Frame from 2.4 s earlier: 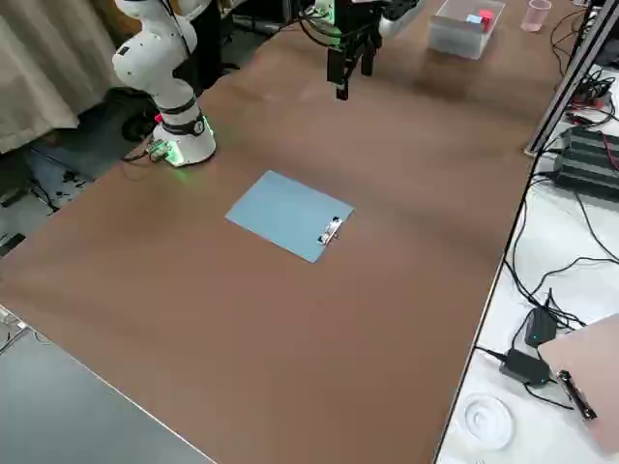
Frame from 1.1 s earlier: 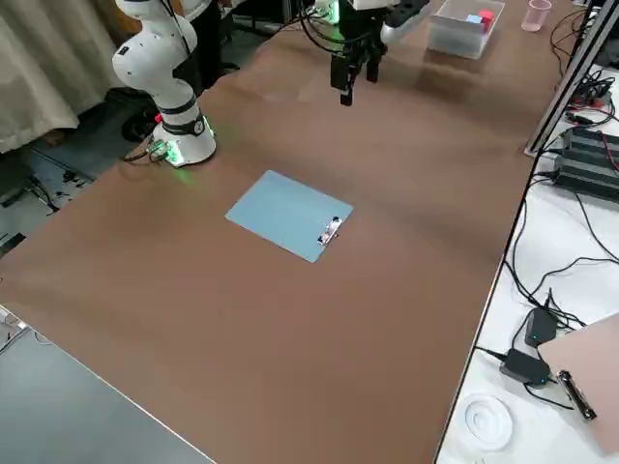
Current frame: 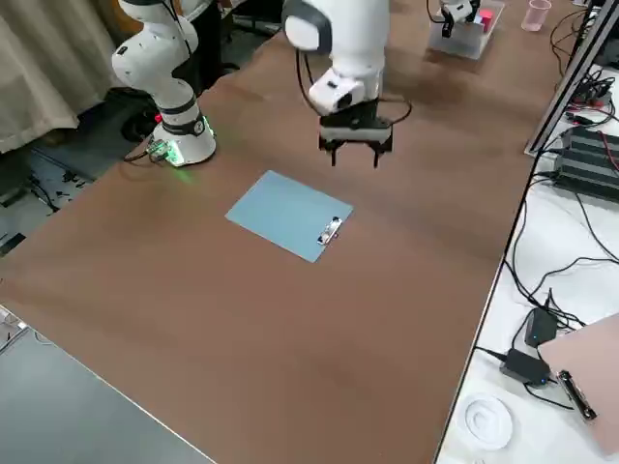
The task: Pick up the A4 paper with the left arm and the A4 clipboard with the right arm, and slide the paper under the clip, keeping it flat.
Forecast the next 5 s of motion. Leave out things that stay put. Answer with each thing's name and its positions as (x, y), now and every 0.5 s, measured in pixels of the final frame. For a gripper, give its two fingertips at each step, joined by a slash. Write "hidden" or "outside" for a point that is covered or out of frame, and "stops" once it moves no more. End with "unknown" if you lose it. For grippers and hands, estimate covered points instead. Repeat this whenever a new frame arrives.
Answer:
blue clipboard: (290, 215) (290, 215) (290, 215) (290, 215) (291, 215) (292, 215) (294, 206) (296, 194) (322, 179) (349, 152) (370, 119)
white A4 paper: (458, 33) (458, 33) (458, 33) (459, 31) (464, 22) (469, 12) hidden hidden hidden hidden hidden
robot's left gripper: (448, 34)/(454, 15) (448, 31)/(454, 14) (451, 28)/(454, 18) (456, 20)/(456, 19) outside outside outside outside outside outside outside
robot's right gripper: (336, 162)/(373, 164) (330, 194)/(362, 199) (327, 217)/(356, 224) (324, 223)/(350, 232) (321, 224)/(346, 235) (321, 226)/(343, 235) (328, 230)/(340, 235) (336, 229)/(338, 230) (367, 210)/(368, 210) (411, 166)/(412, 167) (429, 124)/(430, 124)

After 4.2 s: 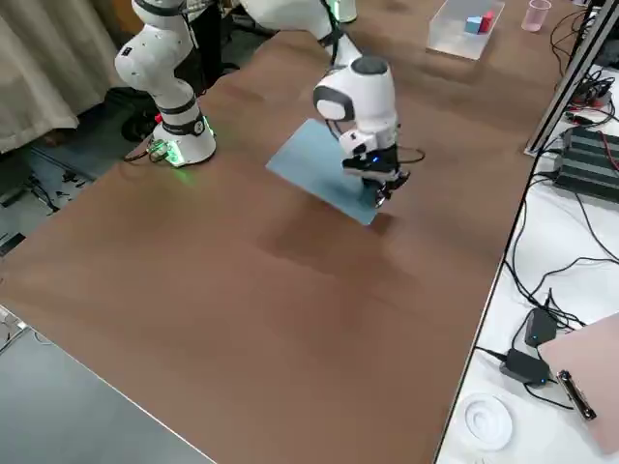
blue clipboard: (336, 172) (357, 139) (379, 106) (389, 92) (390, 91) (389, 92) (387, 94) (387, 96) stops
white A4 paper: hidden hidden (481, 13) (481, 13) (481, 13) (481, 13) (482, 13) (483, 12) (485, 12) (486, 12) (466, 16)
robot's right gripper: (385, 197)/(386, 198) (422, 142)/(423, 142) (430, 115)/(431, 115) (433, 104)/(434, 104) (432, 103)/(433, 102) (430, 103)/(431, 103) (426, 104)/(436, 102) (423, 104)/(439, 101) (421, 103)/(437, 101) (415, 100)/(432, 99) (420, 91)/(440, 88)

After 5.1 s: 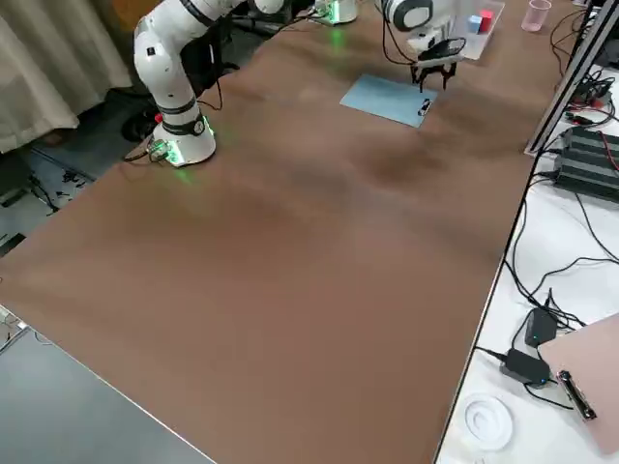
white A4 paper: (461, 17) (447, 40) (432, 62) (420, 79) (415, 75) (409, 81) (402, 86) (397, 90) stops
robot's left gripper: outside outside (431, 26)/(430, 26) (420, 41)/(420, 41) (411, 43)/(411, 43) (395, 54)/(395, 54) (392, 59)/(392, 59) (388, 63)/(387, 62) (390, 67)/(390, 67) (391, 67)/(390, 67) (397, 68)/(384, 64)
robot's right gripper: (422, 92)/(443, 88) (426, 97)/(454, 87) (405, 106)/(427, 90) (373, 105)/(390, 84) (340, 90)/(360, 68) (340, 84)/(359, 62) (343, 79)/(366, 59) stops

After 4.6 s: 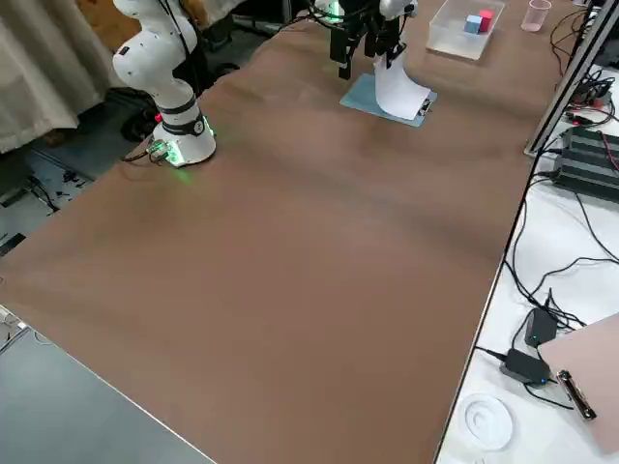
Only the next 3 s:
white A4 paper: (397, 92) (392, 92) (388, 93) stops
robot's left gripper: (391, 67)/(390, 67) (399, 67)/(383, 62) (408, 34)/(387, 26) (451, 8)/outside outside outside outside

